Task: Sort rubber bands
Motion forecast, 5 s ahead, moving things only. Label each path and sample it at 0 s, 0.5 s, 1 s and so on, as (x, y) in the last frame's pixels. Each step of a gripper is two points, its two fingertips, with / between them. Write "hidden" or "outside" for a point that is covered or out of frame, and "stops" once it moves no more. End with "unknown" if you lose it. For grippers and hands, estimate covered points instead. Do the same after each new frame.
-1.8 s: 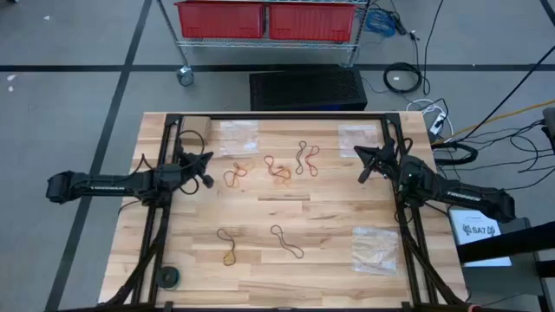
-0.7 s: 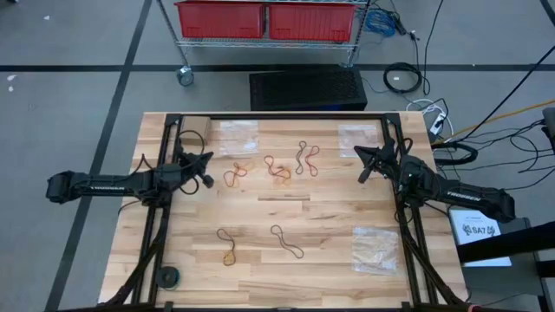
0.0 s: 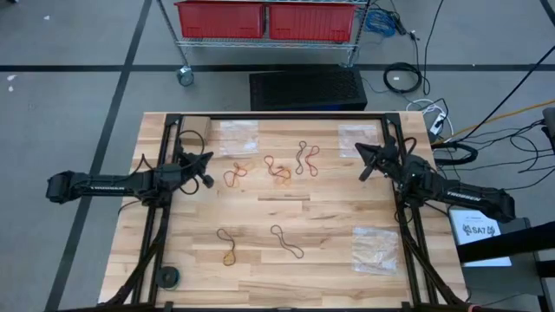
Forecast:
clear plastic zip bag: (358, 140) (358, 140) (358, 140) (358, 140) (358, 140) (358, 140) (354, 148) (350, 157) (335, 160) (318, 162) (299, 167)
robot's left gripper: (213, 154)/(214, 155) (213, 154)/(214, 155) (213, 154)/(214, 155) (217, 156)/(217, 156) (218, 157)/(218, 158) (218, 157)/(218, 158) (218, 157)/(219, 158) (225, 166)/(226, 168) (228, 165)/(230, 174) (248, 161)/(249, 171) (266, 162)/(267, 173)
robot's right gripper: (355, 143)/(355, 143) (351, 149)/(351, 149) (347, 156)/(349, 154) (350, 157)/(354, 150) (350, 157)/(352, 151) (353, 156)/(356, 150) (350, 155)/(351, 155) (334, 168)/(334, 168) (314, 170)/(314, 170) (293, 165)/(293, 165) (287, 170)/(287, 170)

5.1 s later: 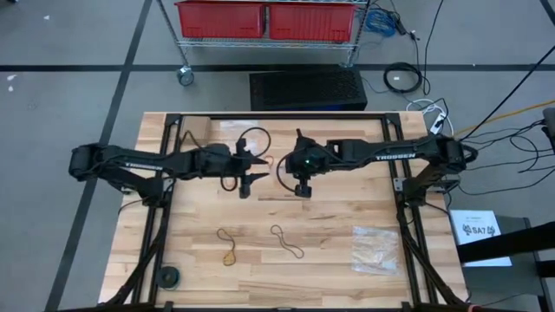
robot's right gripper: (286, 172)/(286, 172) (283, 173)/(283, 173) (283, 173)/(283, 173) (283, 172)/(284, 167) (276, 176)/(277, 171) (277, 173)/(277, 172) (285, 175)/(285, 175) (296, 180)/(296, 180) (301, 182)/(301, 181) (306, 182)/(306, 182) (307, 181)/(308, 177)

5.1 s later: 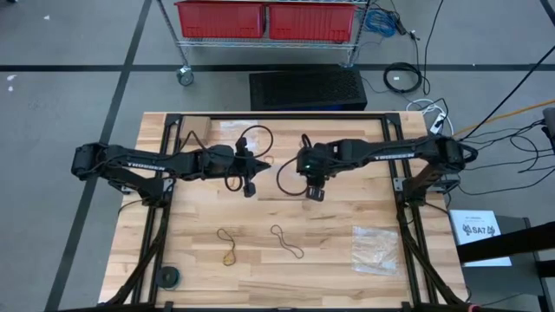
clear plastic zip bag: (288, 170) (287, 170) (287, 170) (287, 170) (287, 170) (286, 171) (285, 174) (284, 179) (286, 182) stops
robot's left gripper: (269, 165)/(269, 165) (269, 166)/(269, 166) (269, 166)/(269, 166) (269, 166)/(269, 166) (269, 166)/(269, 166) (269, 167)/(269, 167) (270, 173)/(270, 173) (273, 179)/(273, 179) (279, 178)/(279, 178) stops
robot's right gripper: (308, 181)/(309, 174) (296, 170)/(296, 170) (288, 166)/(288, 166) (287, 170)/(287, 170) (287, 170)/(287, 170) (278, 176)/(278, 176) (275, 171)/(275, 171) (270, 180)/(270, 180) (272, 180)/(272, 180) (265, 188)/(267, 178) (278, 193)/(281, 180)

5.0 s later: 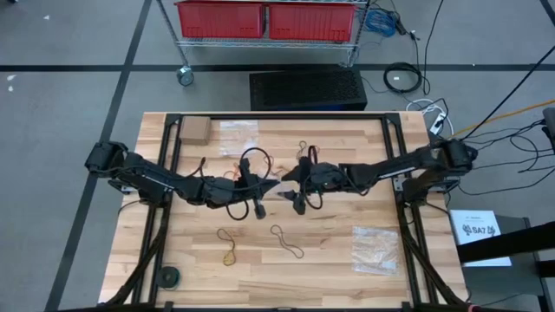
dark rubber band: (286, 242) (286, 242) (286, 242) (286, 242) hidden hidden hidden (284, 203) (282, 197) stops
robot's left gripper: (279, 181)/(279, 181) (280, 185)/(280, 185) (273, 179)/(273, 179) (269, 184)/(269, 184) (267, 191)/(267, 191) (267, 191)/(267, 191) (267, 189)/(267, 189) (269, 186)/(269, 186) (271, 189)/(271, 189) stops
robot's right gripper: (278, 193)/(281, 180) (290, 189)/(292, 176) (299, 208)/(300, 195) (285, 239)/(289, 227) (279, 246)/(284, 234) (286, 238)/(286, 236) (289, 232)/(289, 232) (289, 202)/(289, 202) (283, 192)/(283, 192) stops

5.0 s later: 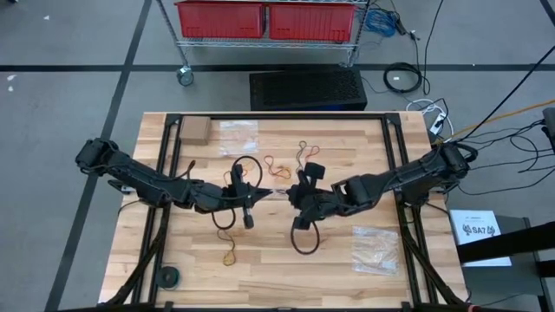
clear plastic zip bag: (289, 194) (289, 194) (284, 190) (272, 179) (261, 171) (260, 171) (260, 171) (262, 173) (262, 180) stops
dark rubber band: (284, 193) (283, 193) (282, 191) (272, 180) (260, 172) (259, 172) (259, 172) (261, 174) (262, 182) stops
dark rubber band: (301, 158) (301, 158) (301, 158) (301, 158) (301, 158) hidden (298, 159) (295, 176) (284, 183) (278, 187) (277, 189)
robot's left gripper: (272, 190)/(272, 190) (273, 191)/(273, 191) (268, 184)/(268, 184) (256, 173)/(256, 173) (244, 167)/(244, 167) (244, 167)/(244, 167) (244, 167)/(244, 167) (244, 169)/(244, 169) (247, 178)/(247, 178) stops
robot's right gripper: (287, 191)/(287, 191) (285, 199)/(286, 193) (293, 197)/(295, 185) (304, 168)/(309, 160) (299, 157)/(305, 151) (296, 162)/(302, 157) (298, 165)/(298, 165) (295, 175)/(295, 175) (285, 182)/(285, 182) (275, 188)/(275, 188) (275, 191)/(275, 191)

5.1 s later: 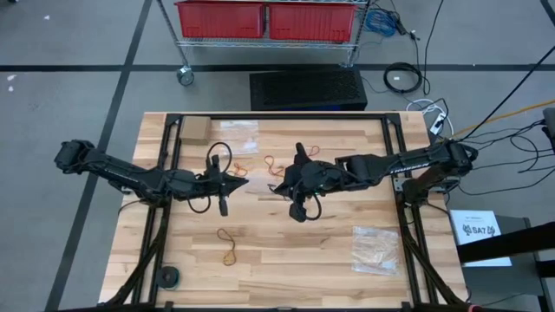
clear plastic zip bag: (264, 184) (264, 190) (266, 193) (268, 195) (269, 197) (266, 195) (263, 193) (260, 192) stops
dark rubber band: (263, 185) (263, 192) (265, 195) (266, 198) (267, 200) (264, 198) (261, 196) (259, 194) stops
dark rubber band: (277, 190) (274, 190) (272, 192) (271, 195) (270, 197) (267, 196) (264, 195) stops
robot's left gripper: (248, 180)/(248, 180) (249, 186)/(249, 186) (253, 189)/(253, 189) (256, 191)/(256, 191) (256, 191)/(256, 191) (255, 188)/(255, 188) (248, 185)/(248, 185) (240, 187)/(240, 187) stops
robot's right gripper: (275, 192)/(275, 192) (274, 187)/(274, 187) (271, 189)/(271, 189) (269, 194)/(269, 194) (266, 196)/(267, 189) (281, 182)/(282, 173) (266, 225)/(266, 216) (247, 257)/(245, 248) (233, 244)/(233, 235) (231, 241)/(232, 234) (231, 240)/(232, 234)

